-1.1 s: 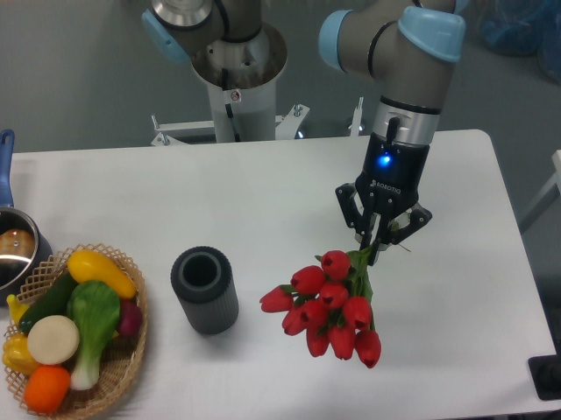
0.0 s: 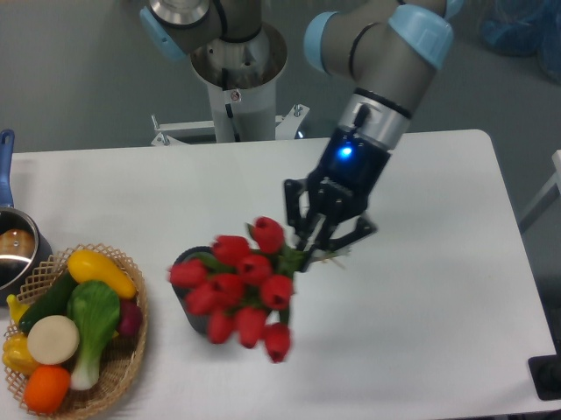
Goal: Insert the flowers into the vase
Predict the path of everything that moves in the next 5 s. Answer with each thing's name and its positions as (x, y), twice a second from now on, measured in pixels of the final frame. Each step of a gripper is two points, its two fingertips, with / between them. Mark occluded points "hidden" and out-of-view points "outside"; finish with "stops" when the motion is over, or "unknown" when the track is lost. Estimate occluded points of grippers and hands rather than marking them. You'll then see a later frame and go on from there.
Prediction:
red tulip bouquet: (243, 284) (189, 237) (135, 190) (134, 186) (148, 195) (154, 207) (156, 219) (158, 231) (161, 238) (163, 244) (164, 247)
gripper: (307, 270)/(298, 265) (190, 261)/(184, 254) (160, 226)/(155, 218) (165, 233)/(161, 225) (177, 238)/(172, 230) (178, 245)/(173, 237) (179, 255)/(174, 248) (179, 260)/(175, 253) (181, 264)/(177, 257) (184, 270)/(180, 262) (186, 272)/(181, 264)

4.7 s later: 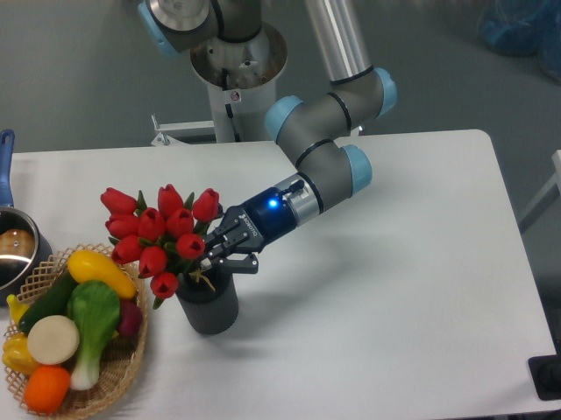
red tulip bouquet: (164, 245) (164, 248) (163, 251) (160, 263) (158, 274) (170, 257) (180, 248) stops
gripper: (185, 270)/(180, 262) (188, 273)/(183, 264) (190, 274)/(183, 262) (192, 276)/(183, 262) (195, 277)/(183, 259) (214, 283)/(189, 247) (256, 269)/(219, 230) (326, 257)/(282, 225) (407, 233)/(358, 211) (476, 162)/(425, 151) (501, 70)/(447, 62)

